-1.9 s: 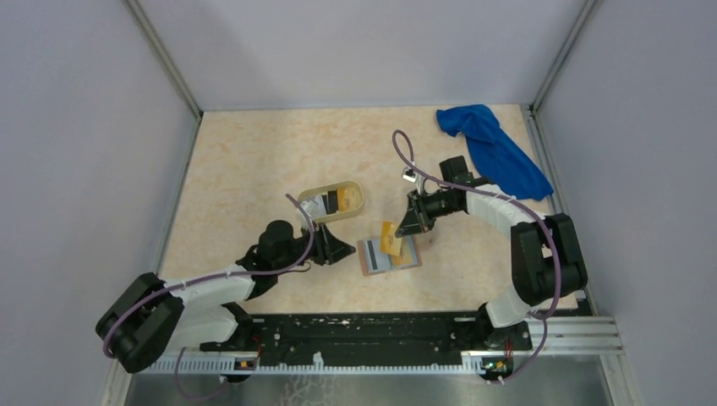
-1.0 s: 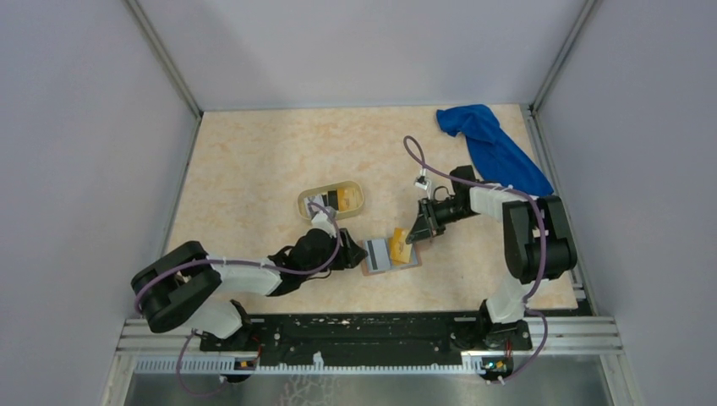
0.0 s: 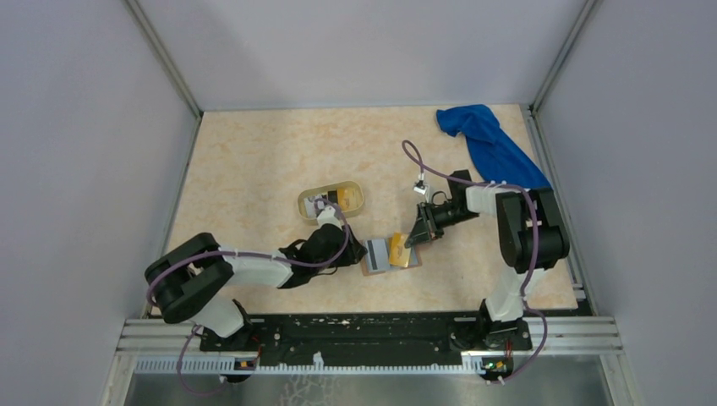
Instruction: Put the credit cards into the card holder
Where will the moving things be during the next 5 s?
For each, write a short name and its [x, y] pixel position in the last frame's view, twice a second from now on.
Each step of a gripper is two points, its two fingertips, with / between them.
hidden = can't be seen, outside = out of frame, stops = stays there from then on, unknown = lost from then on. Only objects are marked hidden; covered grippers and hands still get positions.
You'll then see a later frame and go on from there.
gold credit card: [400, 249] [396, 252] [392, 256] [395, 254] [395, 250] [395, 249] [391, 255] [390, 258] stops
robot's right gripper: [405, 246]/[406, 246] [402, 248]/[402, 248] [396, 251]/[396, 252] [402, 250]/[402, 250] [398, 253]/[398, 253] [402, 245]/[403, 245] [396, 251]/[397, 251] [396, 254]/[396, 254] [397, 258]/[397, 258] [395, 258]/[396, 259] [391, 255]/[394, 257]

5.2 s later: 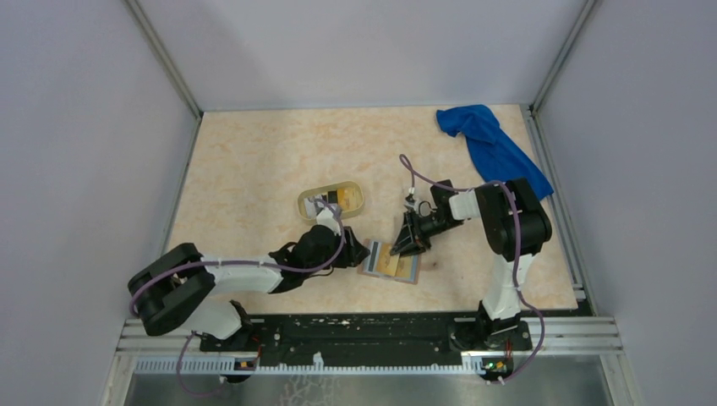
robot's left gripper: [357, 250]/[369, 250] [393, 255]/[395, 255] [405, 262]/[405, 262] [402, 262]/[403, 262] [393, 258]/[400, 260] [383, 255]/[396, 260] [352, 252]/[378, 266] [345, 264]/[368, 272] [341, 256]/[361, 258] [333, 253]/[352, 251] [342, 258]/[359, 255]
robot's right gripper: [390, 254]/[394, 256] [391, 254]/[394, 256] [391, 254]/[394, 256] [391, 254]/[394, 256] [391, 253]/[394, 255] [403, 237]/[407, 238] [411, 242]/[413, 214] [418, 276]/[411, 238] [419, 284]/[407, 248] [417, 289]/[403, 262] [416, 281]/[406, 262]

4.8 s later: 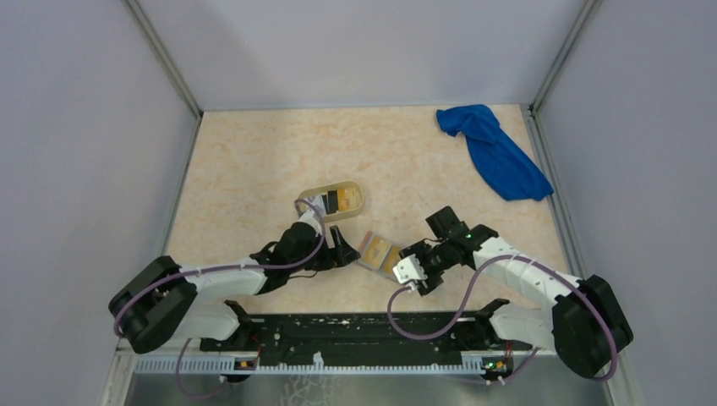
brown card holder: [388, 258] [388, 258] [388, 257] [388, 257] [388, 257] [388, 257] [389, 257] [394, 255] [398, 253] [410, 253] [431, 259]
gold credit card: [376, 251] [376, 251] [378, 251] [379, 251] [379, 251] [379, 251] [382, 251] [386, 249] [390, 246] hidden hidden
robot's left gripper: [338, 258]/[358, 254] [345, 261]/[361, 258] [351, 262]/[366, 259] [361, 260]/[370, 257] [352, 252]/[368, 250] [353, 253]/[371, 252] [362, 257]/[374, 256] [373, 254]/[380, 253] [378, 254]/[379, 254] [389, 251]/[389, 251] [409, 255]/[412, 256]
robot's right gripper: [414, 284]/[402, 263] [420, 281]/[410, 263] [419, 281]/[411, 266] [419, 280]/[412, 267] [419, 280]/[412, 267] [419, 280]/[412, 267] [419, 280]/[413, 269] [417, 280]/[412, 271] [420, 282]/[411, 264] [419, 242]/[423, 227] [441, 219]/[447, 215]

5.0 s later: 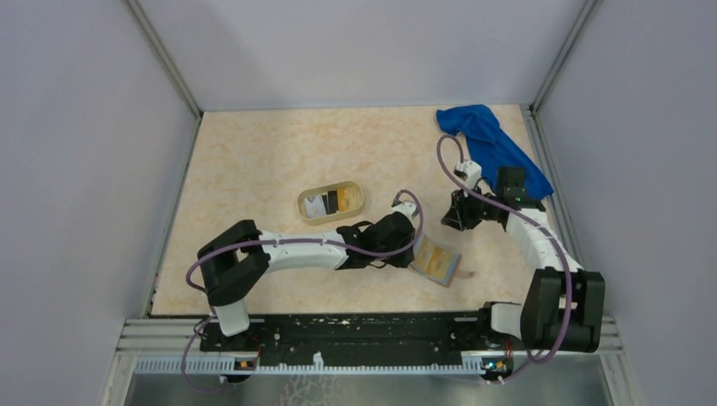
brown card holder: [432, 259] [432, 257] hidden hidden hidden hidden hidden [421, 239] [418, 238] stops
robot's left gripper: [409, 256]/[413, 257] [412, 252]/[412, 252] [404, 245]/[404, 245] [417, 245]/[417, 245] [419, 245]/[419, 245] [402, 237]/[402, 237] [417, 249]/[417, 249] [417, 253]/[429, 260] [413, 245]/[424, 251] [415, 257]/[418, 258] [416, 263]/[418, 264]
robot's right gripper: [441, 220]/[446, 217] [442, 236]/[444, 235] [420, 240]/[421, 240] [422, 245]/[423, 245] [433, 242]/[435, 241] [441, 235]/[445, 233] [434, 243]/[437, 243] [435, 238]/[439, 237] [436, 220]/[439, 215] [419, 213]/[422, 210] [412, 219]/[414, 216]

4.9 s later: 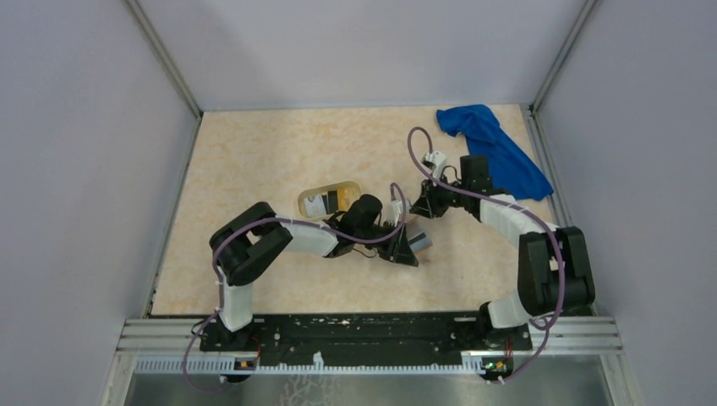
robot's left gripper: [415, 262]/[418, 263] [397, 251]/[403, 256] [388, 235]/[401, 239] [394, 233]/[405, 235] [395, 234]/[402, 235] [395, 234]/[402, 235] [395, 239]/[403, 242] [398, 254]/[402, 255] [400, 257]/[404, 258] [389, 239]/[401, 242] [397, 240]/[406, 242]
robot's right gripper: [410, 210]/[412, 207] [423, 237]/[425, 235] [426, 246]/[428, 242] [425, 246]/[426, 239] [428, 265]/[424, 250] [427, 267]/[424, 259] [425, 258]/[425, 258] [435, 241]/[435, 241] [440, 231]/[444, 215] [421, 226]/[432, 222] [423, 227]/[436, 231]

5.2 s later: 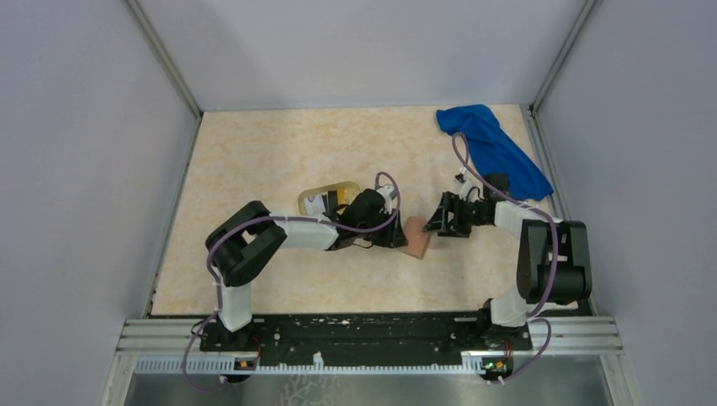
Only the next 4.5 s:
robot's right gripper: [424, 229]/[437, 233] [412, 228]/[423, 230] [407, 224]/[418, 220] [426, 216]/[437, 204] [429, 224]/[436, 219] [431, 224]/[435, 222] [432, 227]/[434, 225] [431, 226]/[434, 225] [432, 225]/[434, 224] [432, 217]/[432, 217]

